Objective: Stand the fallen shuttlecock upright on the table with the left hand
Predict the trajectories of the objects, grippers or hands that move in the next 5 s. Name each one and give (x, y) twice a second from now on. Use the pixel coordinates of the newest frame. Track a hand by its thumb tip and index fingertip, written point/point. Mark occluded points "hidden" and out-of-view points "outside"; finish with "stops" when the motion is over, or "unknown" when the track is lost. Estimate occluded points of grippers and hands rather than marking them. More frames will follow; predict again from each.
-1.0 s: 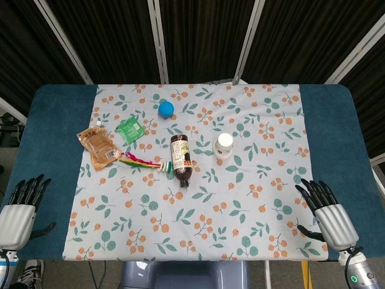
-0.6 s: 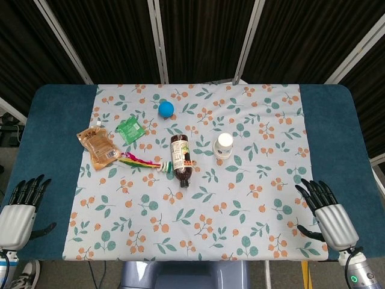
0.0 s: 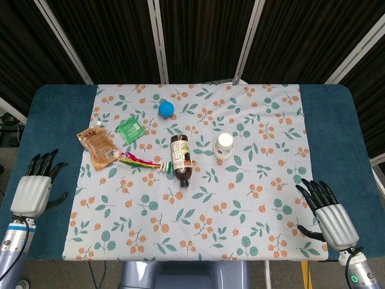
colorful feather shuttlecock: (147, 163) (147, 163) (147, 163) (147, 163) (147, 163) (146, 164) (147, 161) (140, 157) (137, 153) (135, 164) (142, 173)
left robot hand: (67, 193)/(67, 164) (92, 166)/(94, 155) (105, 162)/(107, 154) (116, 160)/(117, 154) (122, 161)/(122, 158) (120, 161)/(121, 158) (123, 155)/(124, 152) (128, 146)/(130, 143) (130, 149)/(132, 145) (128, 154)/(130, 151) (136, 164)/(138, 160)

